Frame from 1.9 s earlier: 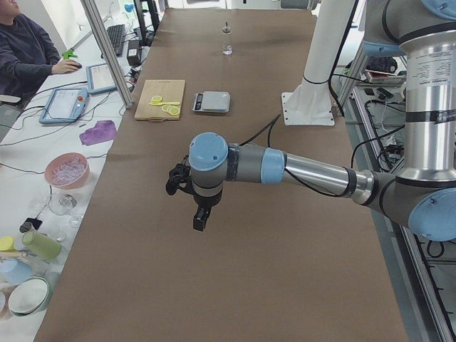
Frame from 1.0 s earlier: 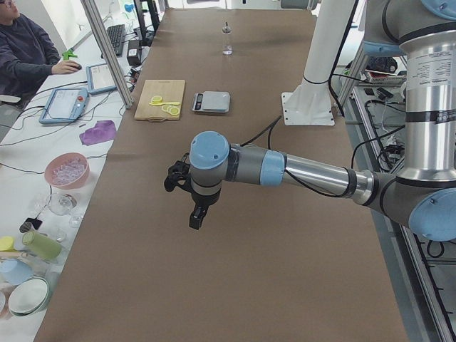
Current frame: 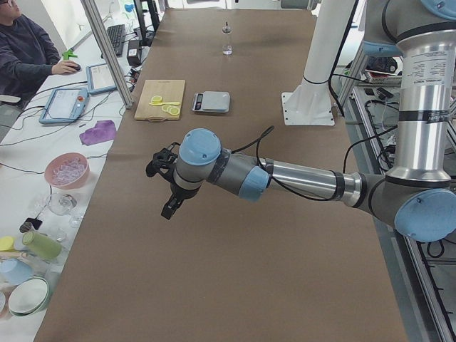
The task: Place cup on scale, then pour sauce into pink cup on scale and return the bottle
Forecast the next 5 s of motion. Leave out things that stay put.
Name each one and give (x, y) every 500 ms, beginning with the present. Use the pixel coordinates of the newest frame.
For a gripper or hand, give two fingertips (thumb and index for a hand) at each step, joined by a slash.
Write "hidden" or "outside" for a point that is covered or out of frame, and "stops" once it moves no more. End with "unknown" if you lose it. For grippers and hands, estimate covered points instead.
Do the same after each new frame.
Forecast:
pink cup: hidden hidden (202, 155) (202, 155) (202, 155) (202, 155) (202, 155) (202, 153) (202, 143) (204, 124) (205, 104)
left gripper: (164, 219)/(167, 216) (171, 197)/(175, 194) (179, 175)/(182, 172) (185, 163)/(188, 160) (190, 161)/(193, 157) (192, 159)/(196, 155) (194, 158)/(197, 154) (194, 155)/(197, 152) (195, 145)/(197, 142) (198, 125)/(200, 123) (200, 106)/(203, 103)
human hand on the right: outside outside outside outside outside outside outside outside (47, 56)/(50, 60) (77, 44)/(82, 46) (108, 32)/(114, 31)

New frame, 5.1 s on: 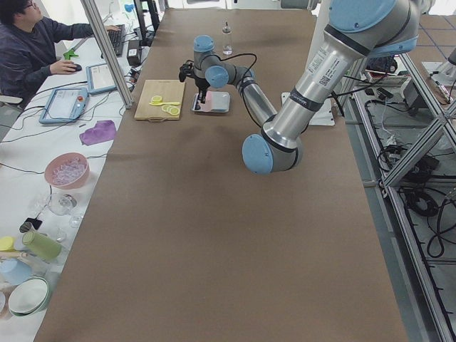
pink cup: (205, 101) (208, 97) (210, 94) stops
left gripper: (201, 103)/(203, 100) (204, 99)/(206, 95) (208, 95)/(209, 91) (210, 93)/(211, 89) (211, 93)/(212, 89) (210, 93)/(211, 89) (206, 93)/(208, 89) (199, 98)/(199, 93) (185, 125)/(185, 120) (172, 185)/(176, 183) (161, 239)/(168, 239)
human hand on the left: (70, 63)/(76, 66) (49, 56)/(55, 61) (29, 50)/(35, 56) (14, 43)/(21, 47) (10, 39)/(18, 42) (12, 39)/(21, 44) stops
human hand on the right: (113, 30)/(120, 28) (80, 29)/(84, 26) (47, 28)/(48, 24) (22, 32)/(18, 33) (12, 38)/(6, 42) (14, 39)/(9, 42) stops

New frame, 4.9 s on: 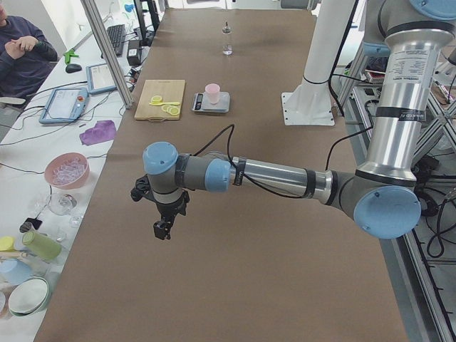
left gripper: (160, 239)/(167, 239) (168, 239)/(176, 238) stops
right gripper: outside (241, 9)/(241, 6) (241, 16)/(241, 12) (240, 23)/(240, 19) (238, 30)/(238, 24) (237, 36)/(236, 29) (235, 40)/(234, 33) (234, 44)/(233, 36) (232, 46)/(231, 38) (231, 47)/(230, 40) (230, 49)/(229, 41)

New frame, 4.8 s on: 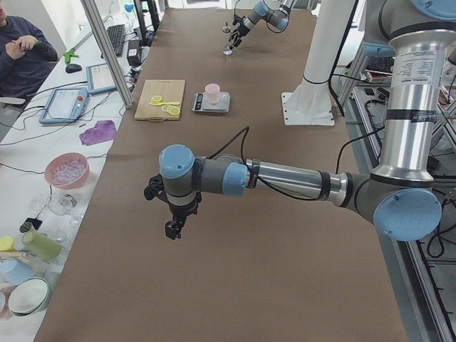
left gripper: (170, 239)/(178, 238) (170, 239)/(178, 238) (170, 239)/(178, 238) (170, 239)/(178, 238) (171, 239)/(178, 238) (171, 239)/(179, 239) (171, 240)/(179, 239) (171, 240)/(179, 239) (172, 241)/(180, 240) (175, 244)/(183, 242) (177, 246)/(185, 245)
right gripper: (230, 48)/(229, 41) (229, 49)/(229, 41) (228, 49)/(228, 41) (227, 49)/(227, 42) (226, 49)/(227, 42) (226, 48)/(227, 43) (225, 48)/(226, 42) (224, 48)/(225, 42) (223, 48)/(223, 42) stops

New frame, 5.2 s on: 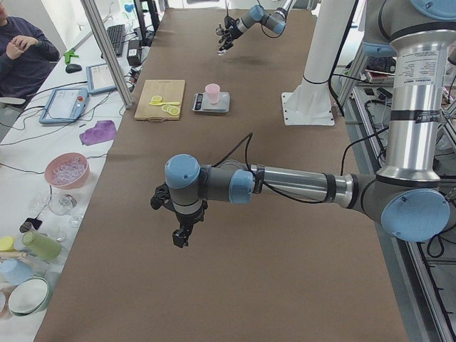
clear glass sauce bottle: (221, 41) (218, 45) (216, 49) (216, 53) (217, 56) (217, 60) stops
left gripper: (178, 247)/(186, 246) (179, 248)/(187, 247) (180, 249)/(188, 248) (182, 251)/(190, 250) (187, 255)/(194, 253) (190, 259)/(198, 257) (193, 262)/(201, 260) (194, 263)/(202, 260) stops
right gripper: (219, 50)/(219, 43) (217, 54)/(218, 47) (214, 59)/(216, 51) (215, 62)/(216, 54) (218, 66)/(217, 55) (219, 69)/(216, 59) stops

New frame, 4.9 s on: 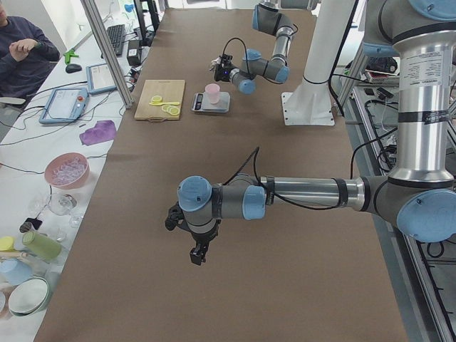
left gripper: (196, 264)/(204, 262) (197, 265)/(205, 263) (198, 266)/(205, 263) (198, 266)/(205, 263) (198, 266)/(206, 263) (198, 266)/(206, 263) (199, 267)/(206, 263) (200, 267)/(207, 264) (201, 268)/(208, 265) (203, 269)/(210, 266) (204, 270)/(212, 267)
right gripper: (217, 69)/(217, 60) (217, 68)/(217, 59) (218, 67)/(218, 58) (220, 66)/(219, 57) (221, 66)/(219, 57) (221, 66)/(219, 58) (222, 65)/(220, 57) (223, 64)/(220, 56) stops

